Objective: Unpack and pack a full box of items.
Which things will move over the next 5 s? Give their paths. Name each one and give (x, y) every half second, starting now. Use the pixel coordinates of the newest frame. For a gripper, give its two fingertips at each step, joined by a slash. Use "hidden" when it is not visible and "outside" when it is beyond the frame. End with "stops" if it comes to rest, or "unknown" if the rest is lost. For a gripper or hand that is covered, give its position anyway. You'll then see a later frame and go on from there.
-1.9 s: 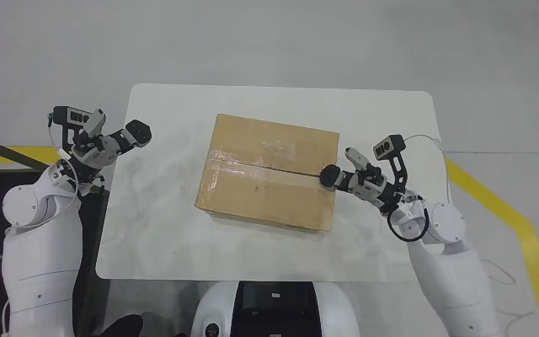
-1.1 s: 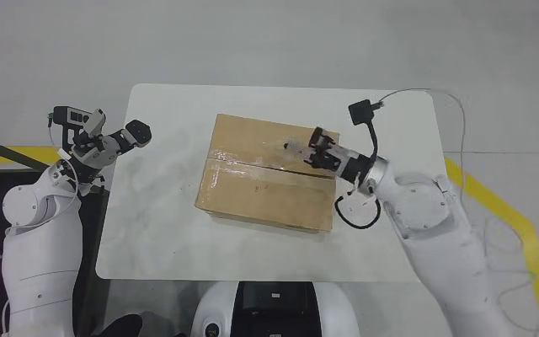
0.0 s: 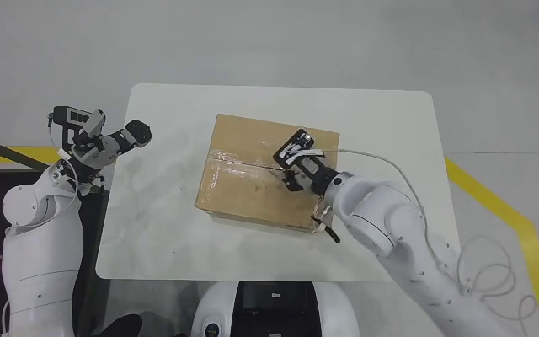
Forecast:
clear packing tape strip: (252, 158) (255, 159) (258, 160) (261, 160) (263, 159) (265, 157) (266, 157) (268, 160) (269, 166) stops
robot's right gripper: (268, 173)/(298, 142) (280, 165)/(299, 144) (286, 157)/(303, 138) (287, 153)/(305, 140) (295, 144)/(310, 138) (314, 129)/(314, 129) (315, 145)/(318, 145) (329, 141)/(334, 142) (335, 156)/(344, 158) (355, 155)/(362, 159) (361, 153)/(361, 171)

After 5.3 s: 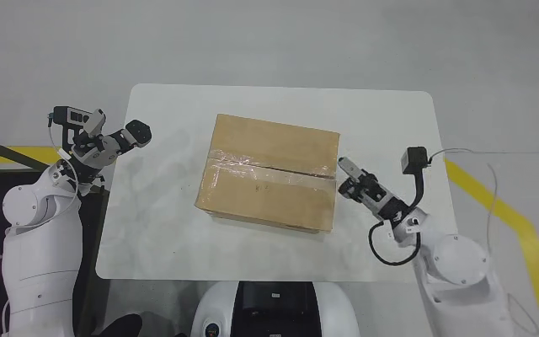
robot's right gripper: (342, 159)/(342, 178) (323, 170)/(329, 178) (330, 176)/(330, 176) (338, 173)/(338, 173) (336, 175)/(341, 180) (359, 165)/(366, 171) (337, 143)/(337, 143) (271, 147)/(271, 147) (233, 147)/(234, 147) (202, 150)/(202, 150) (206, 136)/(206, 136)

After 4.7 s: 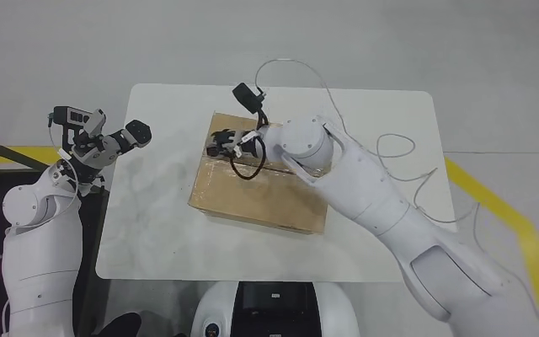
robot's left gripper: (149, 128)/(101, 113) (149, 128)/(101, 113) (144, 122)/(94, 106) (127, 114)/(77, 99) stops
robot's right gripper: (204, 143)/(205, 143) (209, 130)/(210, 130) (209, 130)/(210, 131) (204, 142)/(204, 142) (202, 162)/(203, 162) (222, 166)/(223, 166) (255, 170)/(255, 170) (280, 173)/(281, 173) (305, 178)/(305, 178) (332, 181)/(332, 181) (349, 179)/(349, 179)

